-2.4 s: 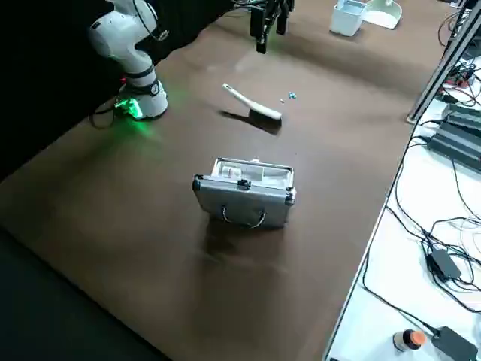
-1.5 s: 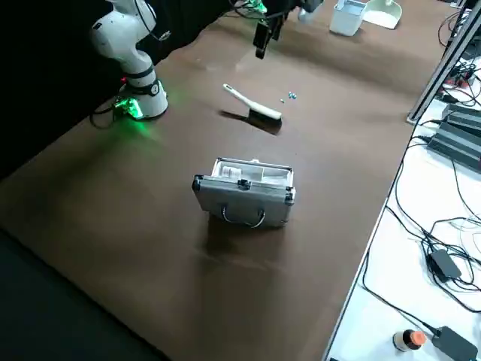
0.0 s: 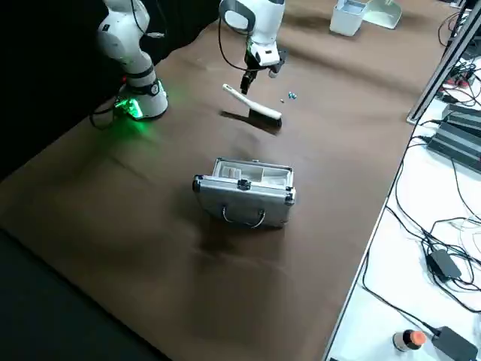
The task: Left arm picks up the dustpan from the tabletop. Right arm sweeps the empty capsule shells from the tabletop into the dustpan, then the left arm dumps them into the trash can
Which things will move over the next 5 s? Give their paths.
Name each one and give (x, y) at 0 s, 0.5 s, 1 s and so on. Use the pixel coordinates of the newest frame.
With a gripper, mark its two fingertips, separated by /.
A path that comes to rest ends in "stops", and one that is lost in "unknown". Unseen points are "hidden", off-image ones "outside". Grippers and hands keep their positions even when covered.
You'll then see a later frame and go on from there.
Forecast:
robot's right gripper: (245, 93)/(253, 78) (243, 95)/(250, 81) (242, 101)/(248, 89) (236, 101)/(243, 91) (236, 101)/(242, 92) stops

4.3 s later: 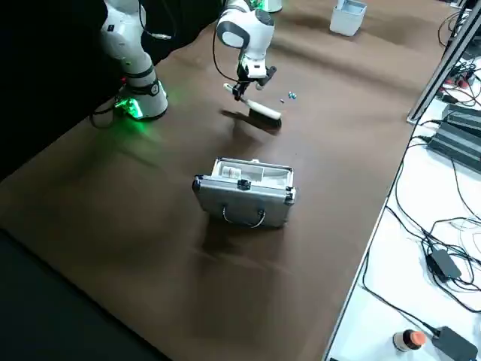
white brush with black bristles: (256, 107) (256, 106) (258, 106) (265, 102) (272, 98) (275, 98) (276, 97) (275, 95) (274, 93) (274, 91) (275, 89)
pale green dustpan: hidden hidden (391, 4) (370, 27) (348, 49) (323, 57) (309, 64) (306, 68) (302, 72) stops
robot's left gripper: outside outside outside (385, 3)/(378, 2) (359, 24)/(352, 23) (337, 33)/(331, 32) (327, 39)/(321, 37) (322, 44)/(317, 42) (323, 47)/(317, 44) stops
robot's right gripper: (237, 100)/(241, 95) (237, 99)/(240, 96) (238, 99)/(241, 96) (242, 99)/(244, 95) (254, 88)/(257, 85) (257, 87)/(260, 84) (258, 87)/(262, 84) (257, 85)/(261, 83) (256, 83)/(259, 80) stops

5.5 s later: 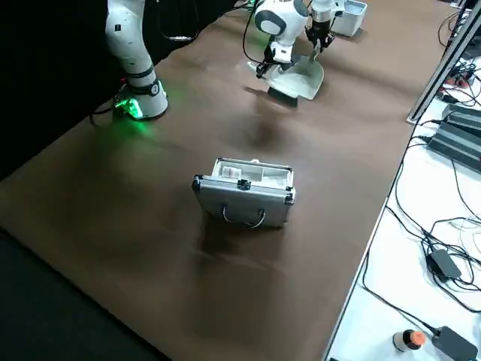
white brush with black bristles: (275, 86) (277, 83) (279, 80) (280, 78) (281, 75) (283, 73) (285, 69) (288, 65) (290, 61) (293, 61) (295, 64)
pale green dustpan: (300, 73) (300, 73) (301, 73) (301, 73) (301, 73) (301, 73) (303, 73) (305, 74) (310, 76) (318, 74) (327, 70)
blue capsule shell: hidden hidden hidden hidden hidden hidden hidden hidden (308, 83) (312, 81) (318, 76)
cluster of blue capsule shells: hidden hidden hidden hidden hidden hidden hidden hidden (315, 85) (319, 82) (325, 78)
robot's left gripper: (322, 49)/(316, 47) (322, 49)/(316, 47) (323, 49)/(317, 47) (323, 49)/(317, 47) (323, 49)/(317, 47) (323, 49)/(317, 47) (324, 49)/(318, 47) (325, 49)/(319, 47) (331, 52)/(325, 50) (337, 54)/(331, 53) (341, 52)/(335, 51)
robot's right gripper: (258, 77)/(261, 75) (261, 75)/(264, 72) (262, 72)/(266, 69) (263, 68)/(266, 66) (264, 66)/(268, 63) (266, 63)/(269, 60) (269, 62)/(272, 59) (271, 55)/(274, 53) (272, 48)/(275, 46) (275, 41)/(278, 38) (276, 49)/(280, 47)

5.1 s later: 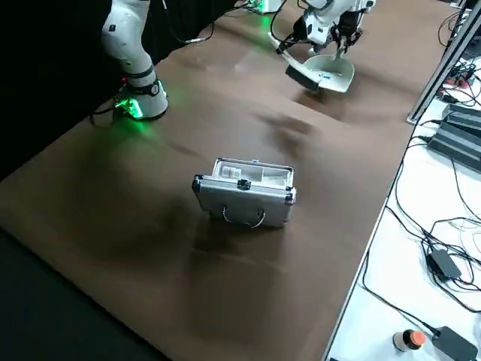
white brush with black bristles: (296, 65) (279, 80) (262, 96) (248, 108) (250, 109) (251, 110) (252, 112) (254, 112) stops
pale green dustpan: (329, 69) (348, 44) (367, 20) (382, 0) hidden hidden hidden hidden hidden hidden hidden
robot's left gripper: (344, 50)/(338, 49) (367, 32)/(360, 30) (382, 11)/(375, 9) outside outside outside outside outside outside outside outside
robot's right gripper: (277, 51)/(281, 49) (275, 64)/(278, 61) (251, 80)/(254, 77) (225, 95)/(229, 91) (218, 99)/(222, 95) (224, 102)/(227, 98) (235, 101)/(238, 97) (236, 105)/(239, 101) stops

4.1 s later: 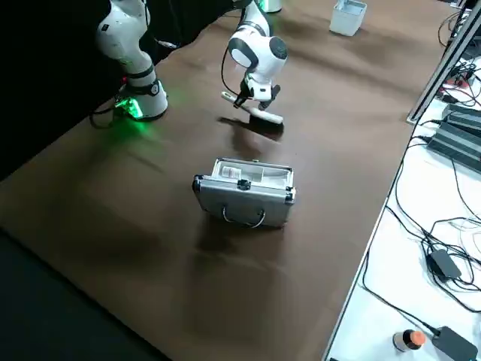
robot's right gripper: (236, 106)/(239, 102) (236, 107)/(240, 102) (236, 108)/(242, 100) (239, 101)/(249, 88) (260, 82)/(271, 66) (279, 63)/(292, 46) (280, 53)/(293, 38) (268, 46)/(285, 31) (259, 51)/(278, 36) (256, 49)/(276, 33) (259, 45)/(279, 29)

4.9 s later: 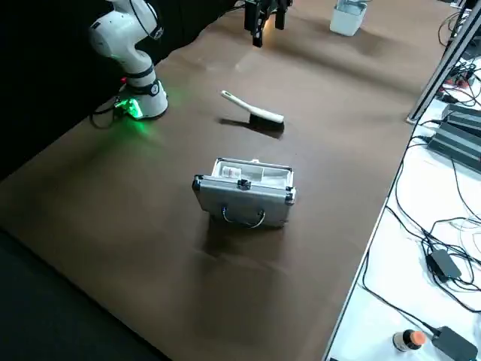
pale green dustpan: (352, 2) hidden hidden hidden hidden hidden (399, 2) (395, 3) (391, 5) (387, 6) (383, 9)

